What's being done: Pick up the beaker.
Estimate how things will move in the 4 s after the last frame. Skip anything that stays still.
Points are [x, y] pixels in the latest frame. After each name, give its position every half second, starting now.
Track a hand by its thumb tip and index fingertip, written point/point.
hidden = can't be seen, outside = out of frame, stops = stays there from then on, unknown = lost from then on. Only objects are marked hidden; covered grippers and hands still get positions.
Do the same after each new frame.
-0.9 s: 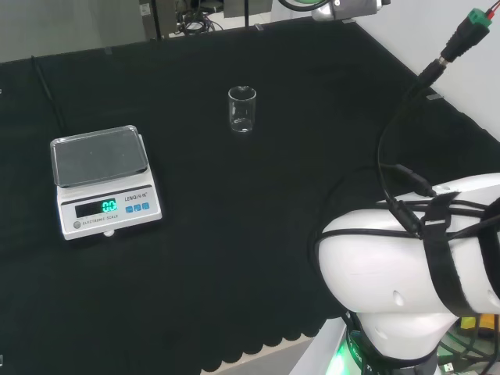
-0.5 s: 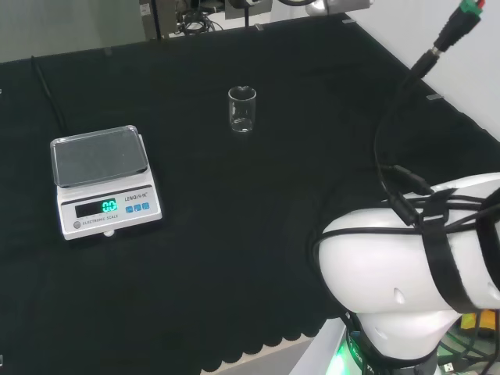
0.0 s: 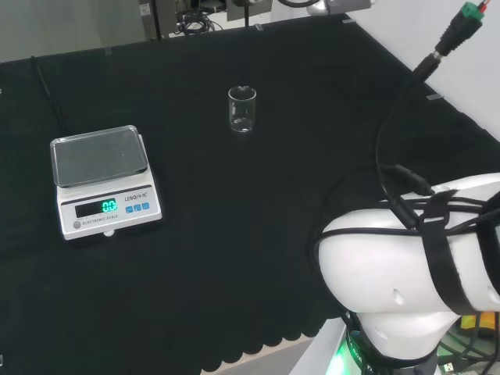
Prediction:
five-fingered robot hand: outside [226, 15]/[358, 19] [226, 33]/[348, 42] [226, 64]/[331, 80] [224, 85]/[318, 105] [221, 97]/[312, 112] [223, 107]/[308, 119] [230, 115]/[308, 123] [234, 120]/[307, 126]

